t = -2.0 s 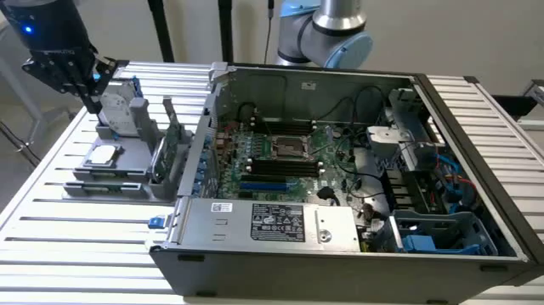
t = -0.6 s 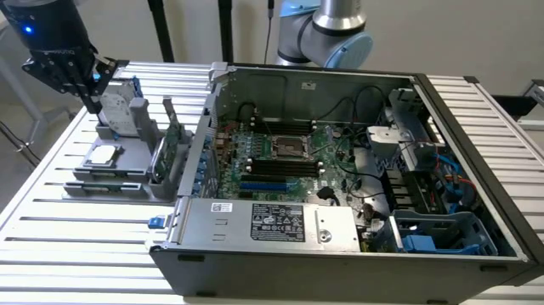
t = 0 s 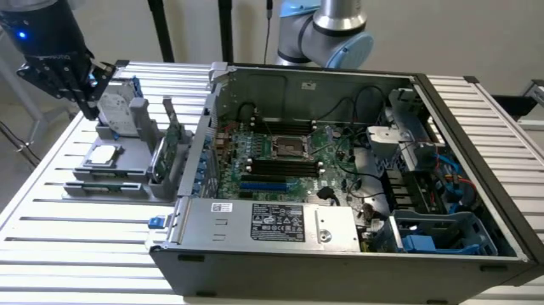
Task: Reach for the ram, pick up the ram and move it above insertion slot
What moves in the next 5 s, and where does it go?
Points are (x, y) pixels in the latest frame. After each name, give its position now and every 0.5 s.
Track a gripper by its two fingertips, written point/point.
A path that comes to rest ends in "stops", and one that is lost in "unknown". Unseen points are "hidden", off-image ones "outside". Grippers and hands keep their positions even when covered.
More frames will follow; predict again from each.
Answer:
gripper: (93, 116)/(92, 116) (88, 125)/(88, 125) (82, 130)/(81, 130) stops

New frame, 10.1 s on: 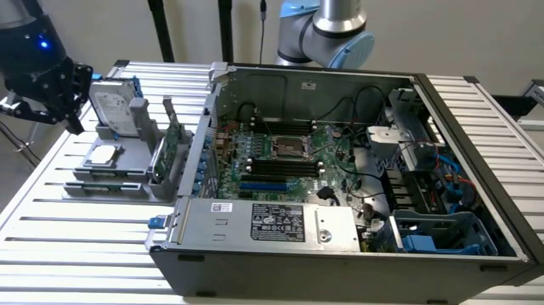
gripper: (76, 131)/(76, 132) (76, 131)/(76, 132) (76, 132)/(76, 132) (76, 132)/(75, 132) (75, 132)/(75, 132) (75, 132)/(75, 132) (75, 132)/(75, 132) (77, 130)/(74, 135) (80, 129)/(74, 141) (84, 132)/(76, 146) (86, 136)/(79, 150)

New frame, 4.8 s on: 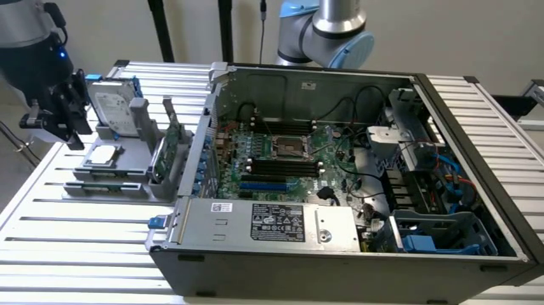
gripper: (85, 134)/(78, 148) (88, 138)/(80, 152) (91, 142)/(84, 156) (93, 146)/(87, 159) (95, 149)/(89, 163) (97, 153)/(91, 167) (99, 157)/(93, 171) (102, 161)/(97, 175) (104, 164)/(99, 178) (106, 167)/(101, 181) (108, 171)/(103, 185)

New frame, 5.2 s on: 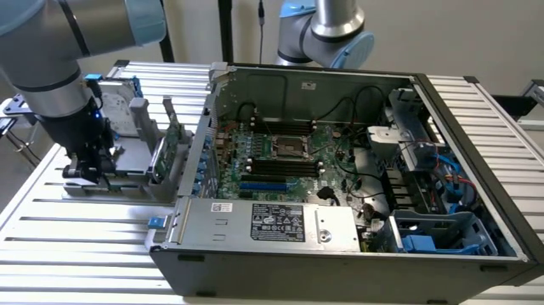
gripper: (109, 172)/(103, 186) (110, 176)/(105, 190) (110, 178)/(105, 192) (110, 179)/(106, 192) (109, 185)/(108, 188) (109, 187)/(108, 188) (109, 187)/(108, 188) (110, 186)/(109, 187) (110, 185)/(109, 186) (108, 182)/(107, 183) (106, 178)/(105, 180)

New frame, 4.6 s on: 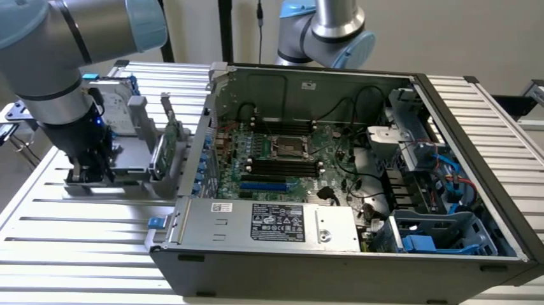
green RAM stick: (102, 184) (99, 179) (96, 175) (93, 169) (90, 162) (88, 153) (88, 144) (94, 134) (101, 123) (111, 112) (120, 101)
gripper: (107, 181)/(107, 182) (105, 178)/(105, 179) (102, 172)/(102, 174) (99, 167)/(99, 168) (97, 160)/(96, 161) (95, 151)/(95, 153) (96, 142)/(95, 143) (100, 132)/(99, 133) (109, 121)/(109, 122) (119, 109)/(119, 110) (129, 97)/(129, 98)

